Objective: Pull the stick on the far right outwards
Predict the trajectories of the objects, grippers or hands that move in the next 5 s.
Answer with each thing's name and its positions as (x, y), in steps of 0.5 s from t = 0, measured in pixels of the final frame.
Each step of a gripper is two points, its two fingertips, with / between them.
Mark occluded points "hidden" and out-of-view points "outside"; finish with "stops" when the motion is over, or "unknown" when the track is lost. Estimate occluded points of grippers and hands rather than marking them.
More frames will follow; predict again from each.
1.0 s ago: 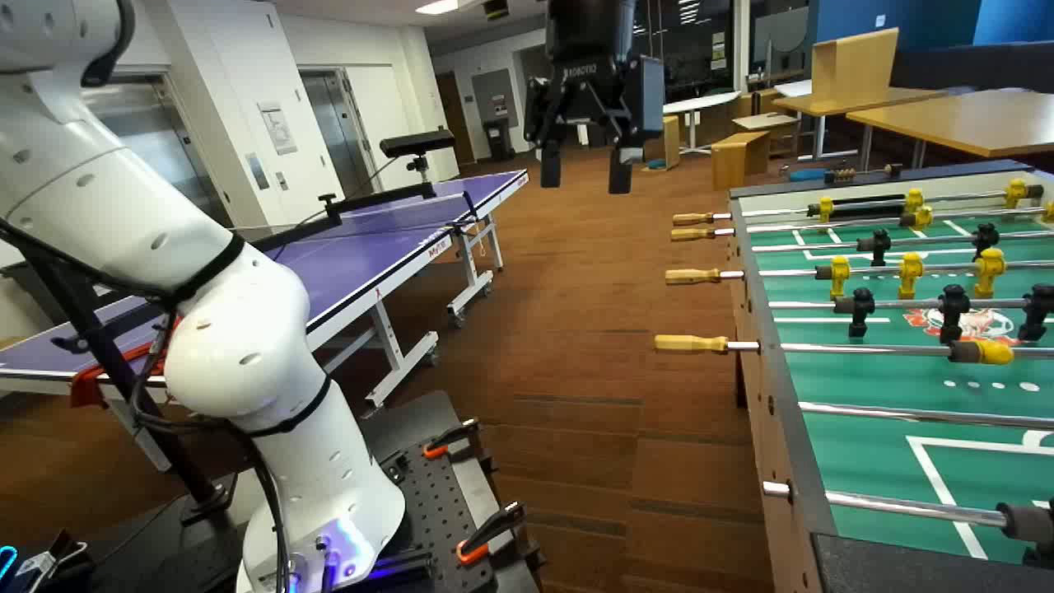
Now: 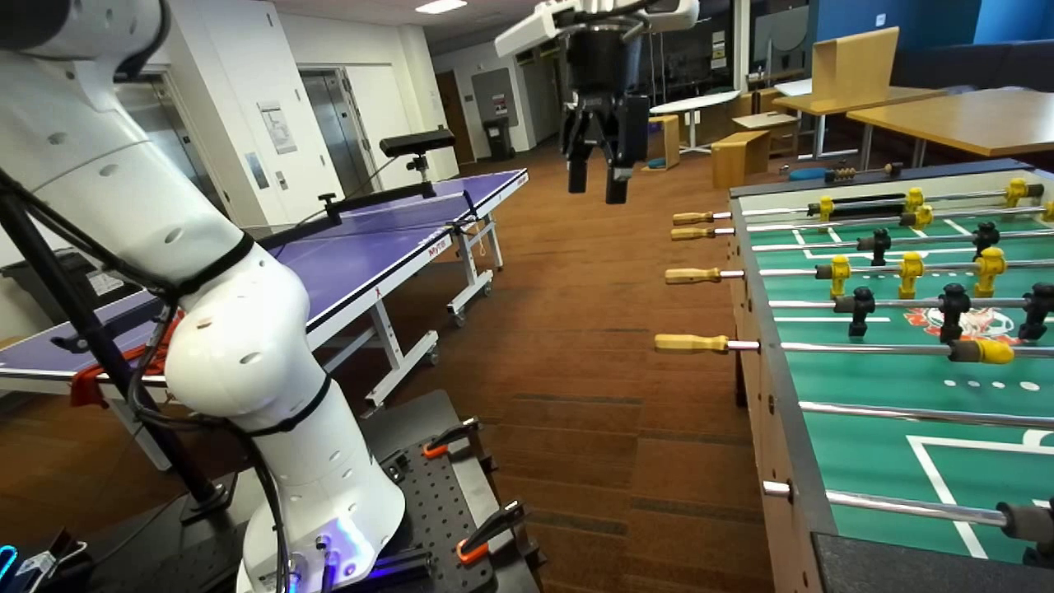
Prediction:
gripper: (617, 203)/(579, 193) (686, 246)/(660, 231) (701, 296)/(678, 276) (700, 301)/(679, 280) (690, 327)/(676, 299) (689, 356)/(681, 323) (696, 356)/(693, 323) (706, 359)/(703, 327) (711, 355)/(708, 331) (710, 357)/(709, 346) (701, 356)/(700, 345)

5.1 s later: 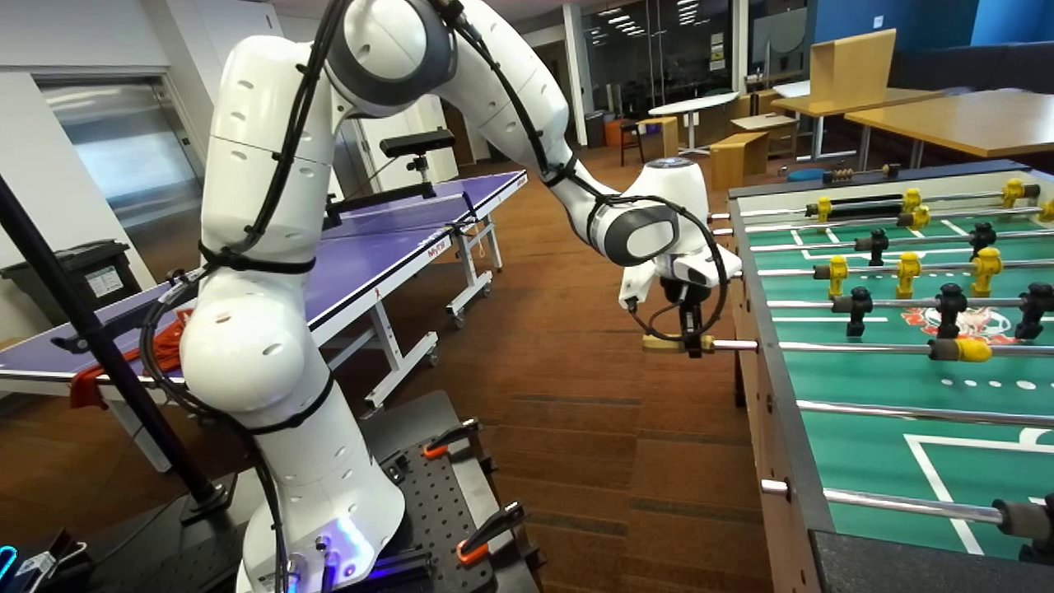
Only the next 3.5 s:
yellow foosball rod handle: (679, 343) (641, 341) (601, 341) (586, 342) (575, 342) stops
gripper: (697, 356)/(696, 345) (659, 354)/(659, 345) (617, 353)/(618, 344) (588, 352)/(590, 344) (579, 351)/(582, 337) (563, 301)/(562, 279) (575, 270)/(569, 249) (585, 265)/(575, 244)

